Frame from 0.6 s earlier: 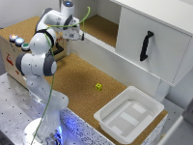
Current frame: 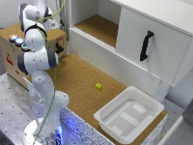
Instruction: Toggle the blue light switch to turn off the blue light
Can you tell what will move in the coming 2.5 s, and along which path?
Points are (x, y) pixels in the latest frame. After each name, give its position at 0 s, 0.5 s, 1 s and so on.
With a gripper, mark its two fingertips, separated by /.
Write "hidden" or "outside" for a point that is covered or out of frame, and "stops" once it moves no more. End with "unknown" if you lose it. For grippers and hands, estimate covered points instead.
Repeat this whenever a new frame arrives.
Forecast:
gripper: (44, 26)/(33, 28) (32, 23)/(23, 28) (28, 24)/(23, 27) (26, 26)/(25, 26) (26, 28)/(26, 28) (21, 29)/(21, 29)

